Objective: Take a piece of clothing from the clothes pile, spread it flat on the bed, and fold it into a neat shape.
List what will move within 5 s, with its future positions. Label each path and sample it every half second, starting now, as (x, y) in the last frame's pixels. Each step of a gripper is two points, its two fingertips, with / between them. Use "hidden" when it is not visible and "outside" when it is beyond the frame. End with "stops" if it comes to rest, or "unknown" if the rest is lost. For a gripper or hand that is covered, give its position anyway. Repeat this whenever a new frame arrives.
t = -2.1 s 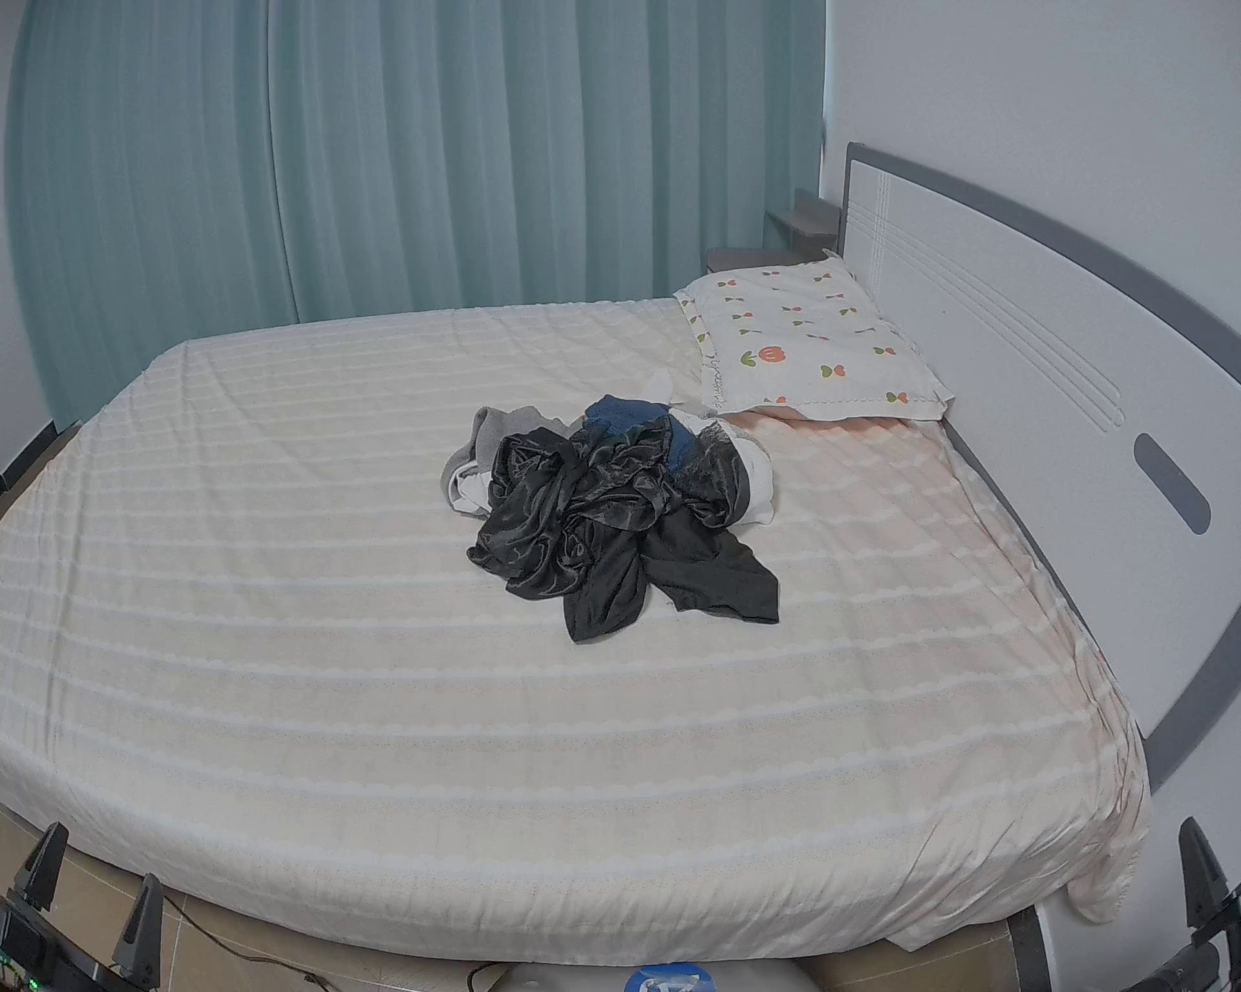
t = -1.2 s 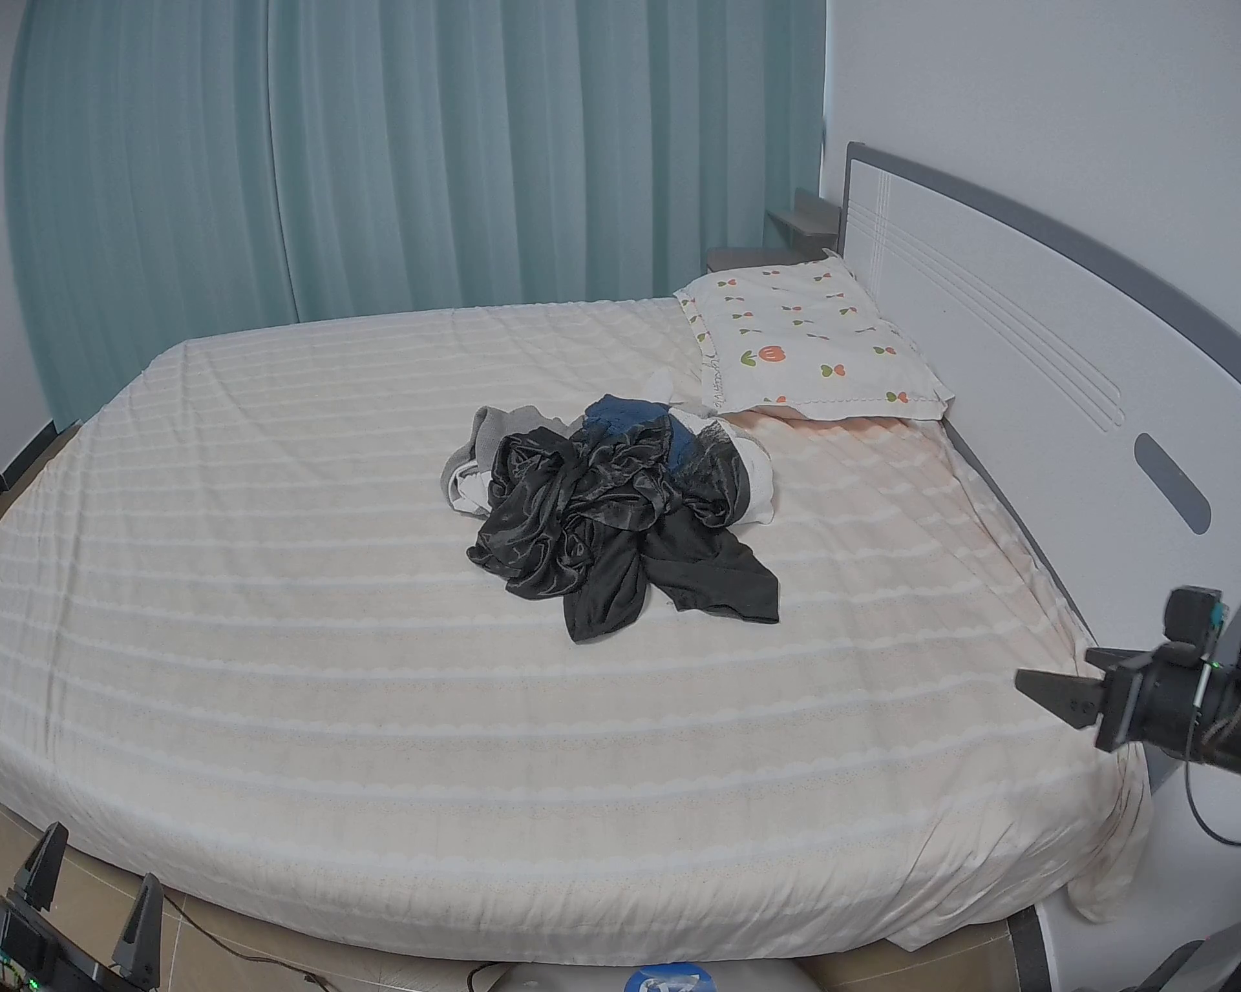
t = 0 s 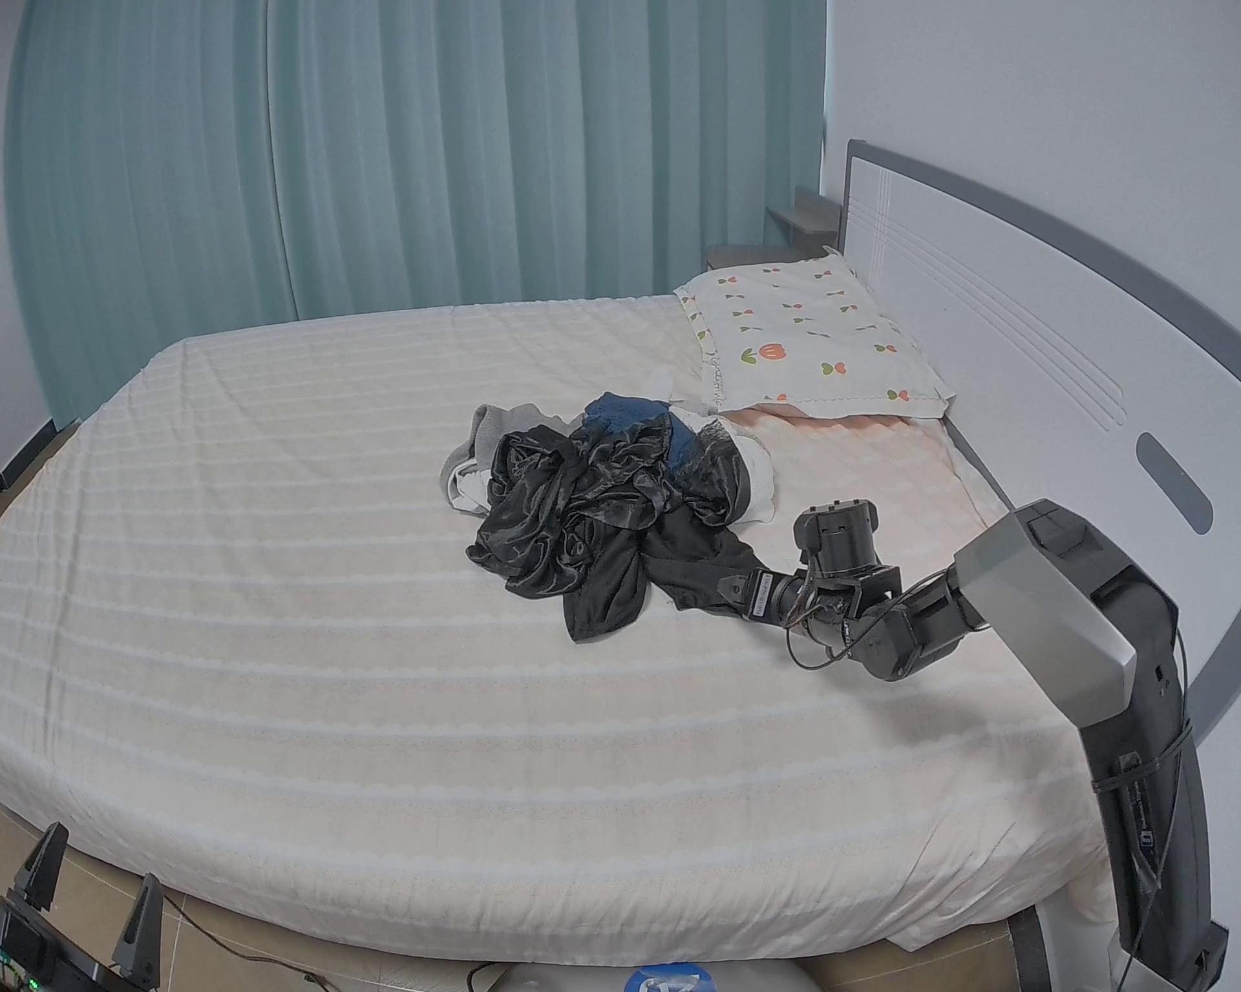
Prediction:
black T-shirt: (659, 562) (659, 562) (659, 562) (658, 563) (656, 565) (662, 581) (679, 625) (684, 649) (683, 650) (691, 646) (704, 641)
robot's left gripper: (63, 827)/(152, 877) (63, 826)/(152, 877) (63, 827)/(152, 877) (63, 826)/(152, 877) (63, 826)/(151, 877) (63, 826)/(152, 877) (53, 816)/(143, 870) (80, 743)/(171, 823) (274, 698)/(369, 768) (514, 706)/(623, 748) (560, 675)/(662, 701)
robot's right gripper: (724, 578)/(796, 595) (711, 579)/(780, 597) (718, 571)/(786, 591) (693, 586)/(755, 604) (736, 586)/(741, 588) (744, 645)/(750, 647) (767, 734)/(774, 734) (784, 716)/(789, 715) (769, 684)/(775, 683) (768, 667)/(774, 665) (793, 658)/(798, 657)

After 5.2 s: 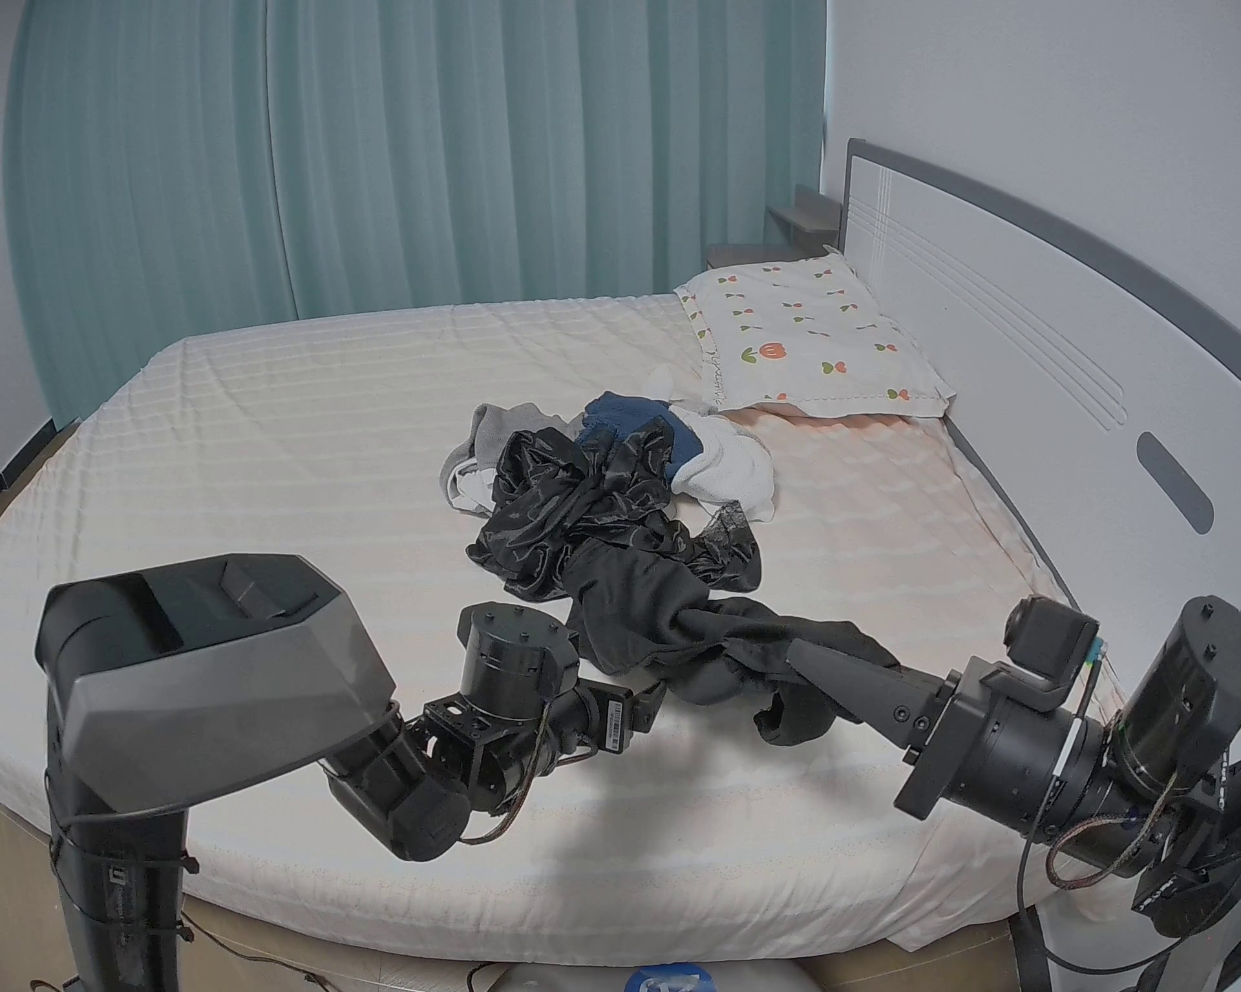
black T-shirt: (710, 639) (728, 640) (719, 653) (696, 636) (683, 650) (671, 669) (659, 667) (659, 657) (659, 648) (659, 639) (641, 649)
shiny black garment: (593, 515) (593, 515) (593, 515) (593, 515) (593, 515) (593, 509) (591, 498) (649, 495) (706, 493) (764, 490) (829, 490)
robot's left gripper: (560, 659)/(657, 678) (552, 637)/(629, 639) (547, 669)/(552, 668) (503, 590)/(509, 589) (454, 605)/(459, 603) (468, 632)/(473, 630) (460, 633)/(465, 630) (427, 618)/(432, 614) (399, 591)/(404, 587) (381, 591)/(386, 587) (372, 604)/(377, 600)
robot's right gripper: (806, 636)/(811, 635) (842, 584)/(846, 583) (841, 571)/(846, 571) (800, 473)/(805, 475) (829, 504)/(835, 506) (836, 585)/(841, 587) (829, 593)/(834, 594) (803, 553)/(809, 555) (770, 516)/(777, 517) (758, 485)/(765, 486) (723, 493)/(731, 493)

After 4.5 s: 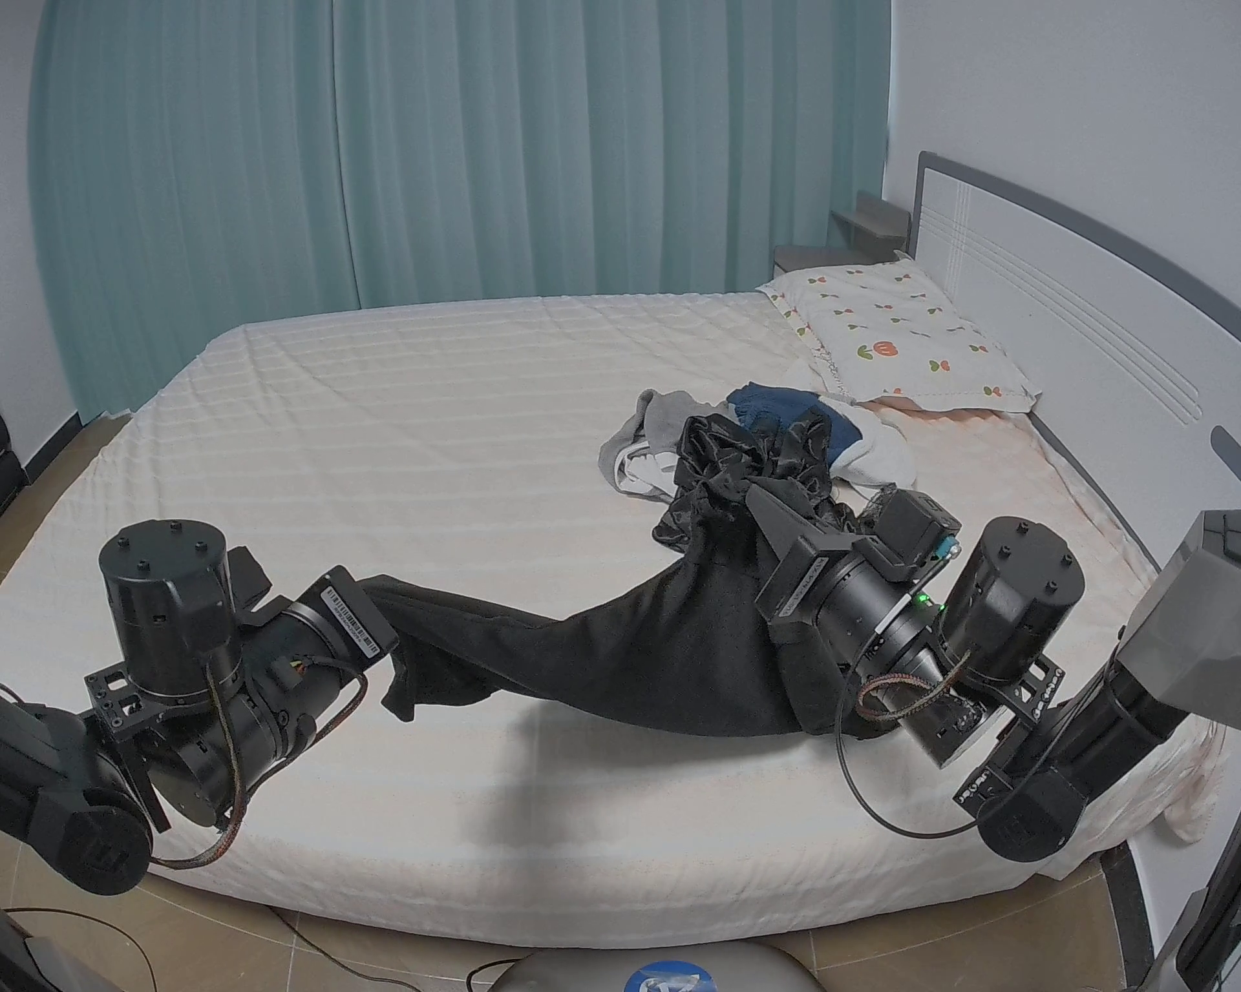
black T-shirt: (659, 639) (641, 649) (634, 656) (644, 666) (662, 660) (692, 620) (694, 588) (689, 558) (684, 591) (673, 635) (665, 674)
shiny black garment: (764, 490) (829, 490) (893, 491) (945, 494) (965, 492) (953, 476) (957, 481) (966, 492) (983, 517) stops
robot's left gripper: (381, 591)/(386, 587) (372, 604)/(377, 600) (367, 593)/(372, 589) (367, 600)/(372, 596) (384, 637)/(390, 633) (368, 589)/(374, 585) (346, 430)/(351, 424) (401, 415)/(406, 410) (467, 451)/(472, 446) (466, 504)/(510, 465) (433, 540)/(495, 491)
robot's right gripper: (758, 485)/(765, 486) (723, 493)/(731, 493) (719, 494)/(727, 494) (745, 496)/(753, 497) (816, 567)/(822, 567) (943, 469)/(947, 471) (1065, 141)/(1068, 149) (959, 194)/(964, 199) (892, 300)/(897, 303) (848, 390)/(881, 406) (850, 489)/(916, 516)

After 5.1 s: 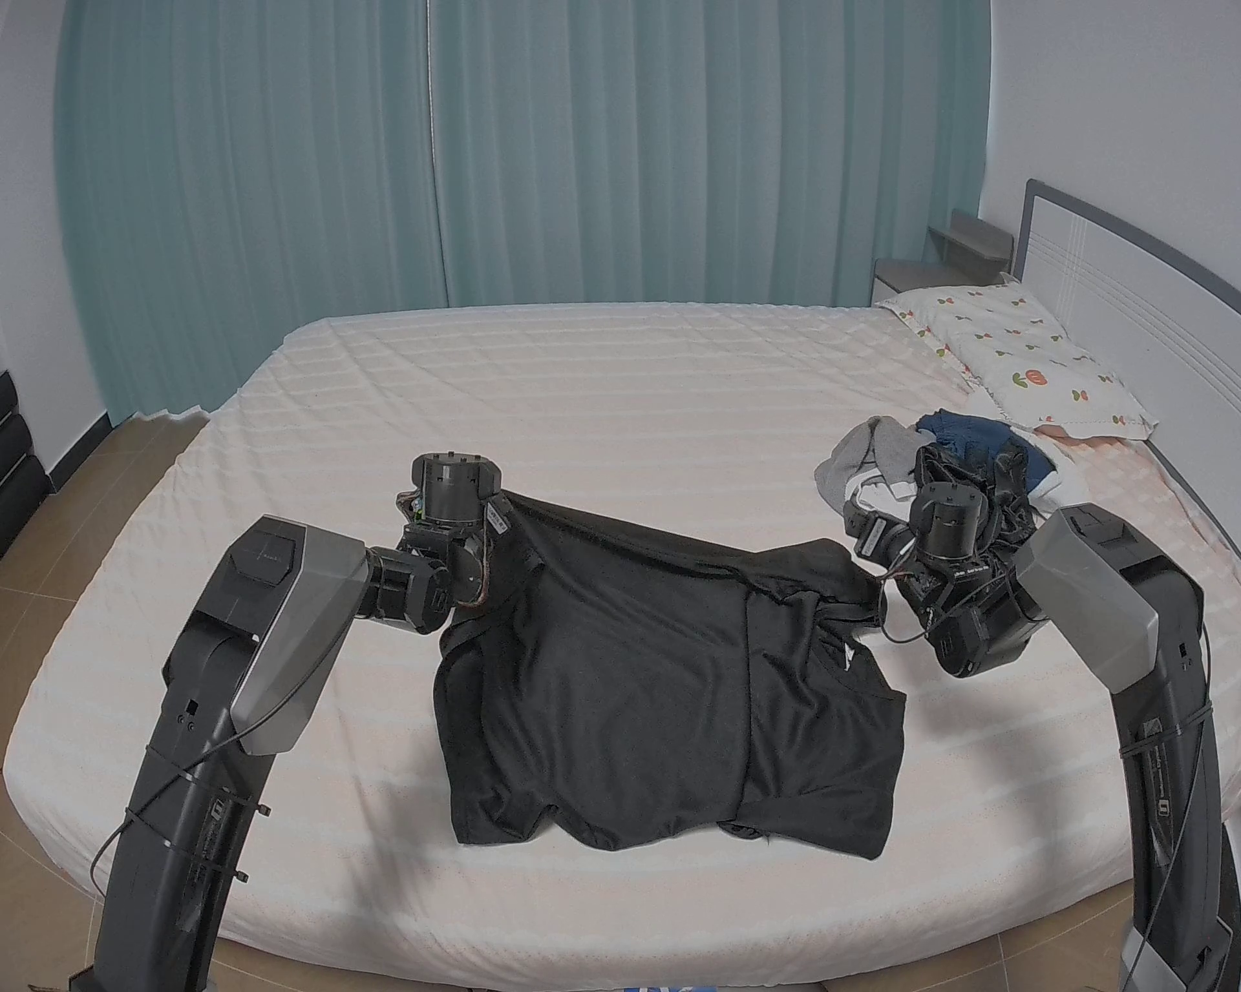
black T-shirt: (663, 682) (663, 685) (663, 686) (663, 686) (663, 686) (664, 677) (665, 661) stops
shiny black garment: (987, 523) (987, 523) (987, 523) (987, 523) (987, 523) (983, 517) (977, 508) stops
robot's left gripper: (429, 547)/(491, 502) (423, 557)/(487, 517) (421, 553)/(477, 499) (402, 581)/(448, 516) (400, 653)/(450, 587) (417, 742)/(478, 680) (427, 787)/(491, 728) (450, 775)/(510, 721) (473, 773)/(477, 770) (416, 777)/(421, 775) (355, 750)/(359, 747)
robot's right gripper: (853, 512)/(917, 537) (862, 599)/(922, 621) (872, 652)/(928, 672) (872, 667)/(923, 692) (866, 692)/(918, 720) (867, 716)/(923, 744) (862, 736)/(916, 769) (858, 737)/(913, 770) (857, 743)/(912, 776) (846, 750)/(902, 782) (861, 700)/(912, 739)

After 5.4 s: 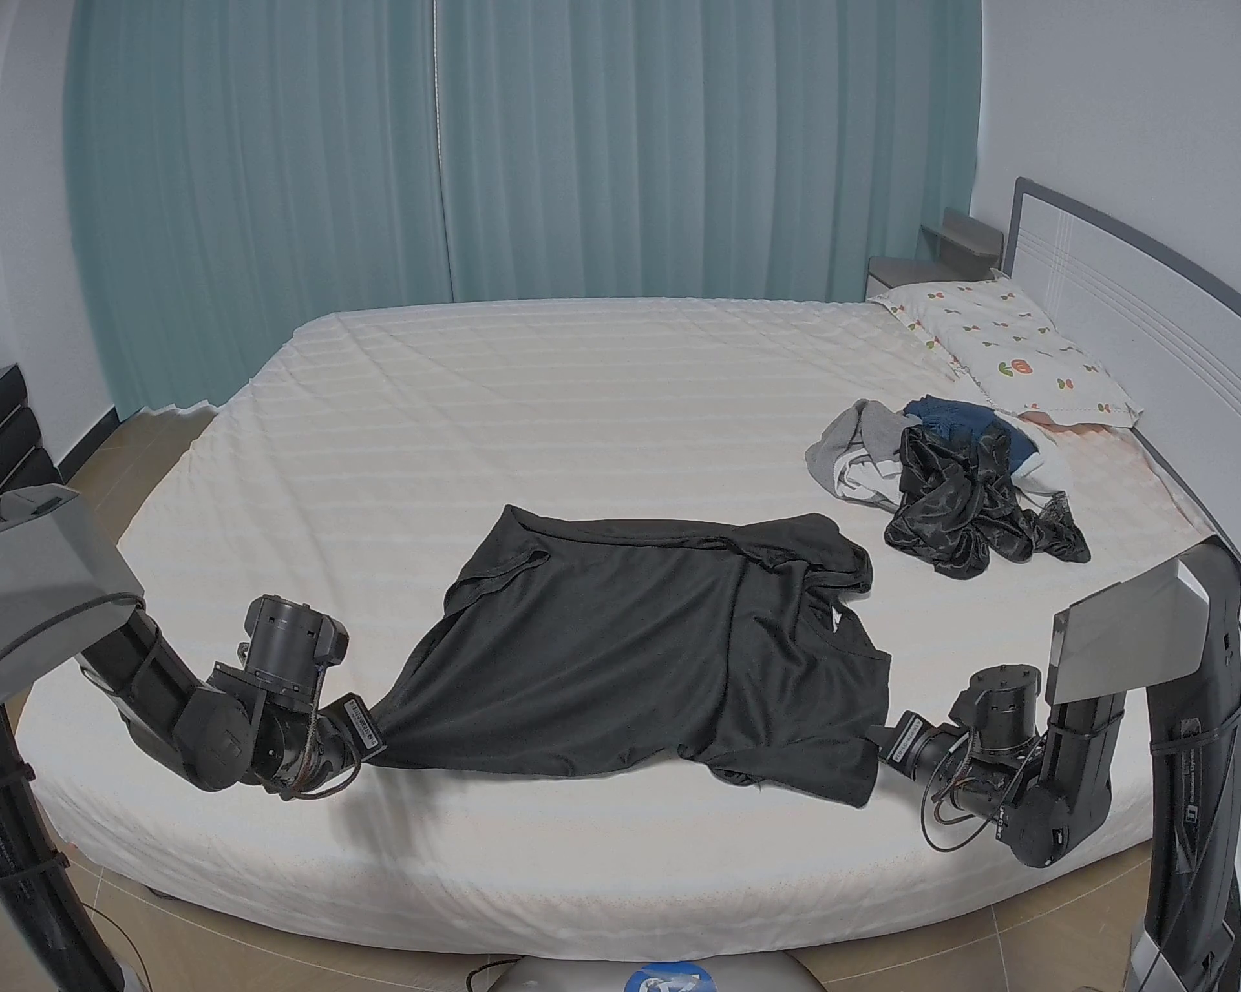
black T-shirt: (655, 657) (659, 661) (665, 685) (670, 715) (673, 736) (669, 747) (667, 754) (666, 778) (665, 798) stops
shiny black garment: (973, 502) (973, 502) (973, 502) (973, 502) (973, 502) (973, 502) (974, 503) (981, 515) (987, 525) stops
robot's left gripper: (354, 750)/(358, 748) (350, 777)/(354, 775) (324, 828)/(329, 827) (319, 856)/(324, 856) (314, 877)/(319, 877) (291, 881)/(373, 888) (324, 832)/(422, 810) (370, 785)/(452, 739) (401, 721)/(474, 665) (429, 680)/(506, 641) (442, 680)/(521, 652)
robot's right gripper: (879, 731)/(886, 736) (937, 739)/(940, 741) (989, 742)/(992, 744) (1023, 753)/(1026, 754) (1030, 792)/(1034, 793) (986, 717)/(1042, 729) (932, 684)/(991, 713) (904, 648)/(957, 688) (894, 640)/(940, 689) (895, 659)/(941, 707) (895, 660)/(940, 706)

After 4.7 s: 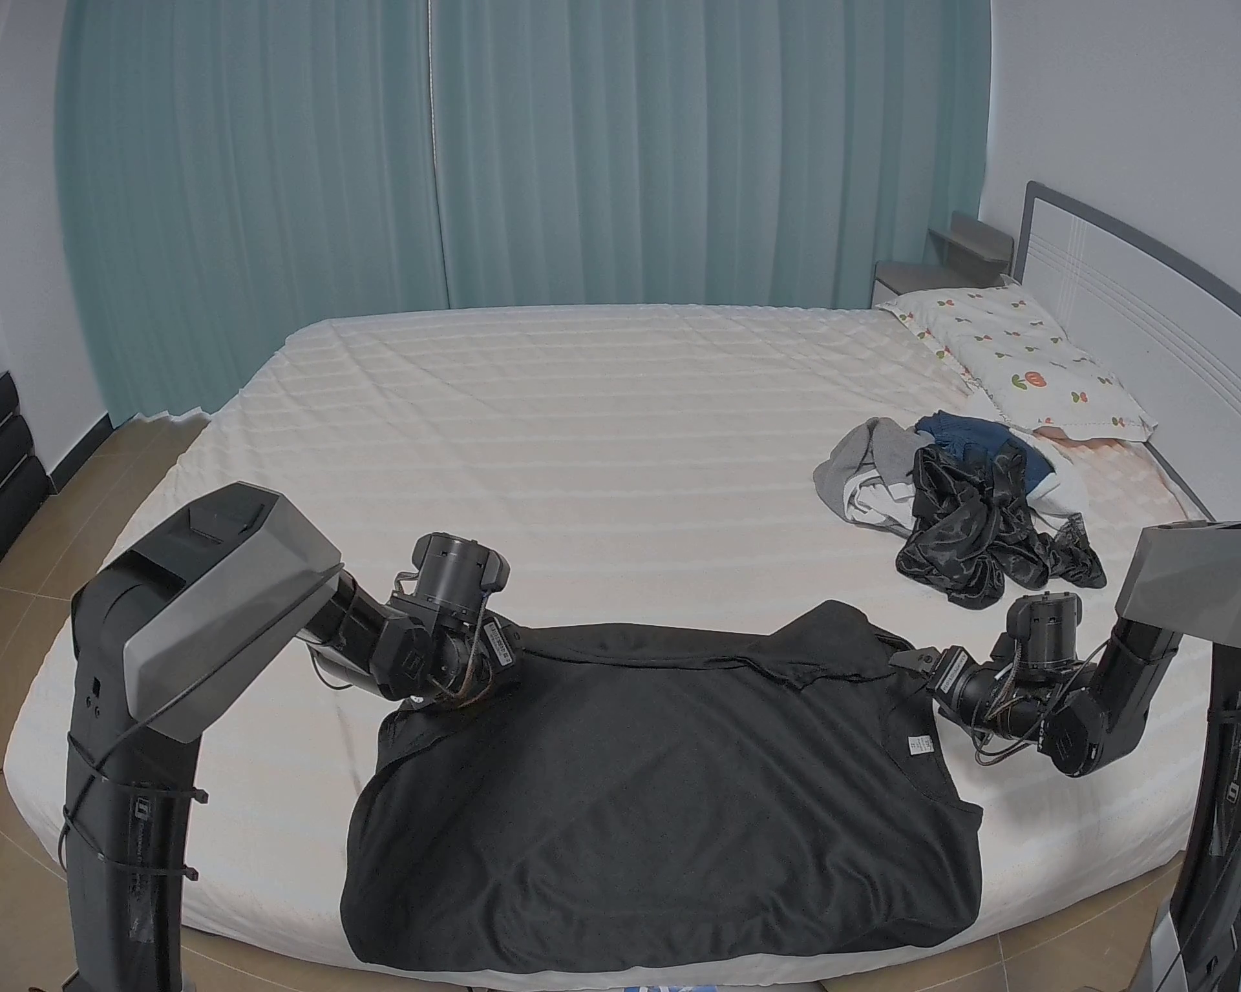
robot's left gripper: (436, 680)/(513, 646) (452, 675)/(495, 662) (412, 646)/(417, 645) (400, 644)/(473, 617) (448, 659)/(530, 637) (467, 668)/(499, 663) (424, 639)/(429, 638) (395, 619)/(399, 618) (393, 621)/(397, 620) (393, 629)/(397, 628) (394, 631)/(398, 630)
robot's right gripper: (897, 651)/(942, 699) (894, 662)/(940, 708) (894, 664)/(940, 710) (892, 668)/(938, 713) (888, 673)/(935, 718) (886, 674)/(933, 719) (883, 670)/(930, 715) (873, 643)/(921, 688) (827, 631)/(881, 675) (805, 657)/(856, 693) (824, 605)/(827, 608)

